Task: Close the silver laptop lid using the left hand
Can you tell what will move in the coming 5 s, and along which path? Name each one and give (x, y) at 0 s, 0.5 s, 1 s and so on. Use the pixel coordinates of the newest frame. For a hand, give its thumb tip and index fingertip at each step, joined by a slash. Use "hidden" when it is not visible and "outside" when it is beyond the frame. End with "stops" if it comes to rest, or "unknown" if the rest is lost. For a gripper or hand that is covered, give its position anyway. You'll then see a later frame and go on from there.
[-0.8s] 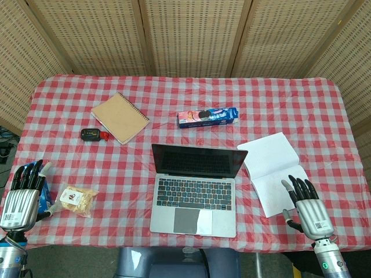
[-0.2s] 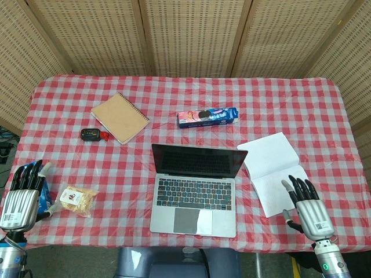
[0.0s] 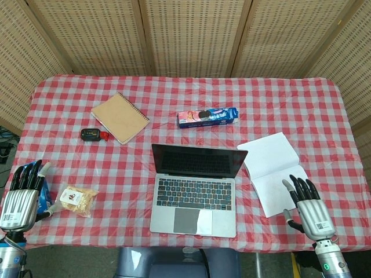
silver laptop: (196, 190) (196, 190) (196, 190) (196, 190) (196, 190) (196, 190) (196, 190) (196, 190) (196, 193) (195, 199) (194, 204)
left hand: (60, 205)/(50, 163) (61, 206)/(53, 164) (66, 203)/(63, 161) (89, 186)/(96, 143) (122, 147)/(143, 119) (154, 135)/(176, 119) (183, 134)/(202, 126) (197, 139)/(211, 140) (203, 143)/(211, 151) (205, 155)/(209, 166) (205, 172)/(208, 185)
right hand: (285, 210)/(283, 180) (284, 210)/(282, 180) (288, 204)/(285, 176) (294, 200)/(292, 172) (300, 196)/(299, 169) (305, 194)/(306, 167) (310, 193)/(312, 166) (313, 192)/(315, 165) (313, 192)/(316, 164) (312, 192)/(314, 165) (310, 193)/(312, 166)

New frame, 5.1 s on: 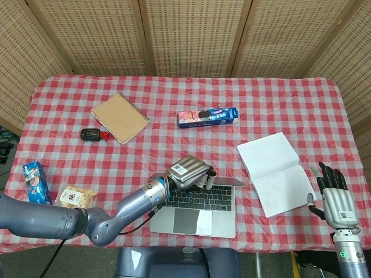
left hand: (205, 175)/(208, 188) (200, 186)/(206, 198) (197, 191)/(204, 203) (193, 195)/(205, 203) (192, 202)/(204, 209) (191, 210)/(200, 219) (189, 216)/(197, 224) (189, 207)/(205, 204) (153, 188)/(167, 155) (96, 200)/(98, 163) (61, 207)/(57, 168)
right hand: (310, 193)/(311, 166) (309, 194)/(311, 167) (308, 194)/(310, 168) (308, 194)/(311, 168) (308, 195)/(311, 168) (309, 195)/(311, 168) (310, 194)/(312, 167) (310, 194)/(312, 167) (307, 195)/(307, 167) (294, 202)/(293, 174) (287, 206)/(284, 177)

